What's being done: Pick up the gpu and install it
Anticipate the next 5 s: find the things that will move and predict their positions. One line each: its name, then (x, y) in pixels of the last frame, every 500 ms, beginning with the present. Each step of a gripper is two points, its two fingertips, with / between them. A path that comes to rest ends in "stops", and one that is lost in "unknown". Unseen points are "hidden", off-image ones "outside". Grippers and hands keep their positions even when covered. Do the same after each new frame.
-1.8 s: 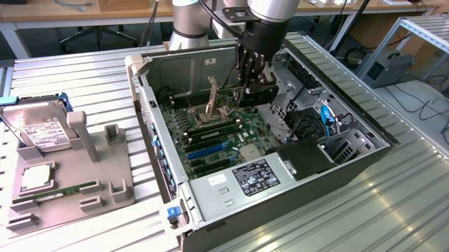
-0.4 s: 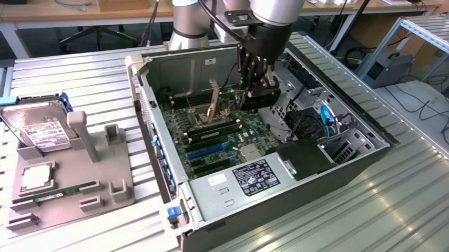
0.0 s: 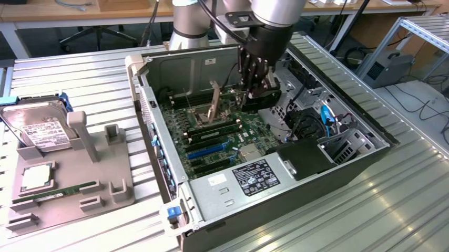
black graphics card: (247, 103) (247, 104) (248, 105) (248, 106) (249, 108) (249, 108) (250, 109) stops
gripper: (244, 96)/(247, 102) (245, 97)/(248, 103) (245, 98)/(249, 104) (246, 99)/(249, 105) (247, 100)/(250, 106) (247, 101)/(250, 107) (248, 102)/(251, 108) stops

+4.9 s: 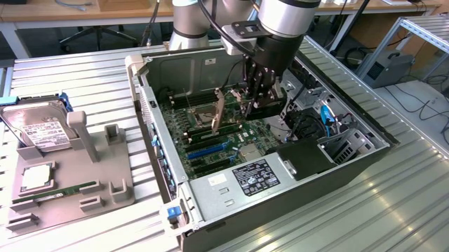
black graphics card: (251, 112) (251, 113) (251, 114) (250, 115) (247, 117) (244, 118) (241, 119) (227, 128) (209, 138) (208, 141) (208, 142)
gripper: (249, 105)/(252, 111) (249, 105)/(252, 112) (249, 107)/(252, 113) (248, 107)/(252, 114) (247, 108)/(251, 115) (246, 109)/(250, 115) (240, 110)/(244, 117) (226, 120)/(229, 126) (205, 134)/(208, 141) stops

